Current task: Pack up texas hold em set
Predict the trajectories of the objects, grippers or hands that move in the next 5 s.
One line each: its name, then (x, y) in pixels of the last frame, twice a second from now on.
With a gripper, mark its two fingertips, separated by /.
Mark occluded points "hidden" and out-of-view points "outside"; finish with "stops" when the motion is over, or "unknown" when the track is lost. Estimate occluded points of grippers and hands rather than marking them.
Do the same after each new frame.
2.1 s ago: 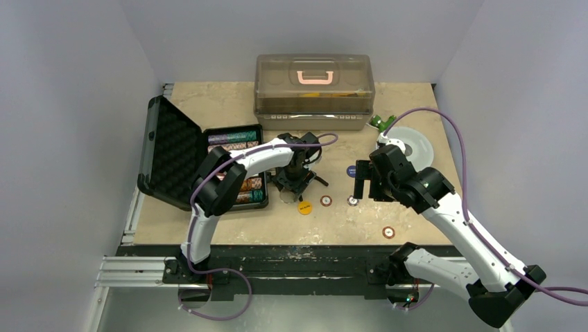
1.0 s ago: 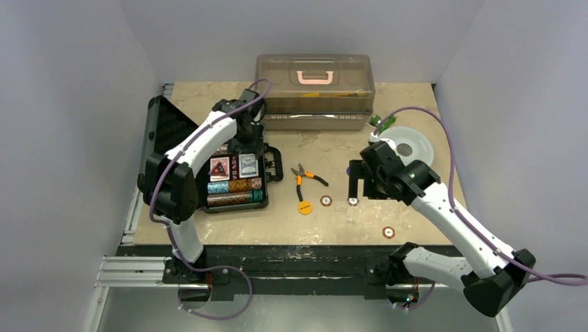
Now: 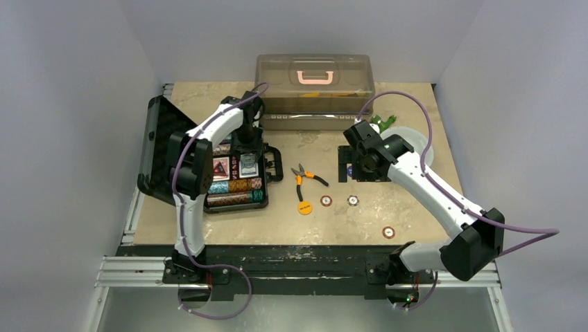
robot's left gripper: (243, 161)/(256, 161) (241, 161)/(257, 161) (240, 160)/(258, 159) (287, 206)/(306, 212) (294, 213)/(313, 221) (296, 206)/(312, 213) stops
robot's right gripper: (345, 179)/(373, 179) (344, 179)/(372, 180) (344, 179)/(372, 180) (354, 189)/(382, 193) (359, 193)/(387, 198) stops

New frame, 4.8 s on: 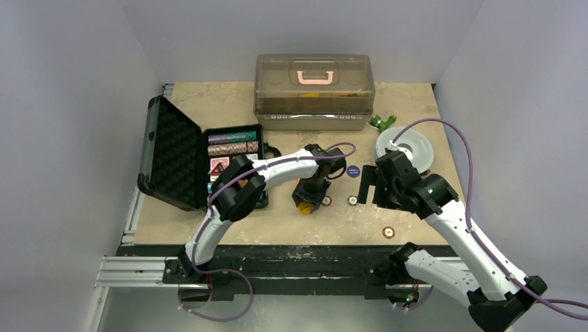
yellow blind button: (305, 208) (286, 188) (267, 168) (257, 166) (249, 168) stops
robot's left gripper: (300, 207)/(310, 211) (296, 203)/(305, 208) (266, 168)/(277, 170) (246, 170)/(257, 171) (245, 172)/(255, 173) (246, 173)/(255, 173) (247, 175)/(256, 176) (246, 173)/(256, 174) (243, 173)/(258, 174) (248, 172)/(255, 172) (251, 174)/(254, 174)
robot's right gripper: (359, 196)/(387, 201) (358, 196)/(387, 201) (355, 194)/(383, 199) (351, 190)/(379, 193) stops

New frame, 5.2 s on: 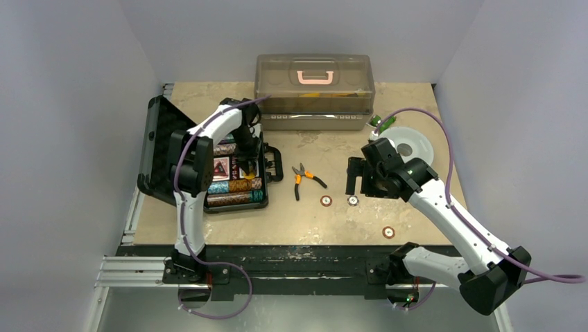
robot's left gripper: (250, 175)/(255, 174) (244, 163)/(260, 160) (241, 187)/(258, 183) (243, 185)/(260, 184) (244, 184)/(261, 183) (241, 189)/(258, 187) stops
robot's right gripper: (347, 190)/(375, 193) (344, 185)/(371, 188) (339, 169)/(362, 174) (342, 165)/(359, 170) (347, 170)/(360, 174) (348, 172)/(360, 175) (347, 170)/(358, 172) stops

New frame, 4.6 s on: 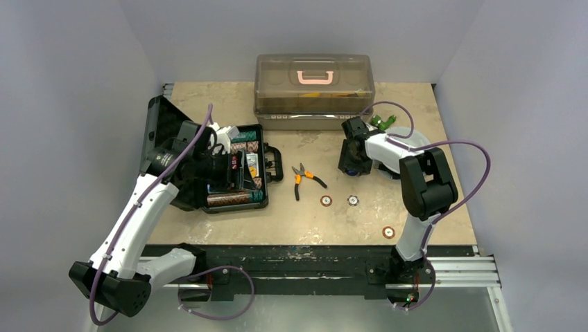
blue blind button: (352, 170) (352, 169) (352, 169) (351, 168) (350, 168) (350, 168) (350, 167) (339, 162) (300, 156) (262, 167) hidden
robot's left gripper: (239, 191)/(256, 189) (240, 191)/(257, 189) (240, 191)/(257, 188) (242, 190)/(259, 188) (242, 190)/(259, 187) (242, 190)/(259, 187) (243, 190)/(260, 187) (242, 190)/(260, 187) (230, 181)/(249, 179) (219, 174)/(239, 173) (218, 175)/(238, 174)
robot's right gripper: (345, 170)/(358, 173) (346, 168)/(357, 170) (346, 168)/(355, 170) (342, 166)/(356, 169) (345, 165)/(357, 167) (346, 165)/(356, 167) (346, 165)/(354, 167) (341, 163)/(350, 165) (295, 147)/(305, 147) (247, 171)/(256, 169) (243, 173)/(251, 171)

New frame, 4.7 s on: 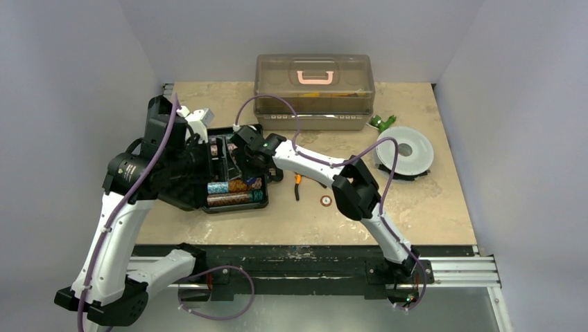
robot's left gripper: (218, 175)/(239, 174) (218, 175)/(238, 174) (218, 175)/(238, 174) (219, 178)/(239, 176) (234, 177)/(252, 170) (239, 164)/(257, 160) (236, 165)/(253, 162) (234, 169)/(251, 165) (236, 170)/(251, 166) (238, 171)/(253, 167) (242, 172)/(257, 168)
robot's right gripper: (244, 177)/(252, 174) (241, 172)/(250, 169) (244, 171)/(251, 169) (242, 167)/(252, 163) (308, 155)/(320, 155) (336, 173)/(356, 173) (342, 170)/(361, 171) stops

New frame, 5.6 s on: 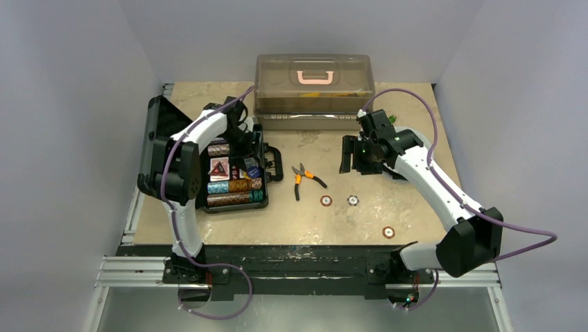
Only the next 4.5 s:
robot's left gripper: (249, 170)/(263, 167) (241, 162)/(258, 159) (271, 195)/(288, 193) (265, 200)/(282, 196) (265, 201)/(283, 197) (265, 202)/(282, 197) (265, 197)/(282, 190) (270, 189)/(283, 178) (278, 174)/(287, 161) (286, 165)/(293, 154)
robot's right gripper: (341, 171)/(358, 172) (342, 177)/(359, 178) (326, 200)/(339, 197) (320, 201)/(335, 198) (319, 202)/(330, 199) (319, 202)/(328, 200) (317, 201)/(324, 199) (311, 195)/(318, 193) (301, 176)/(308, 174) (297, 169)/(303, 167)

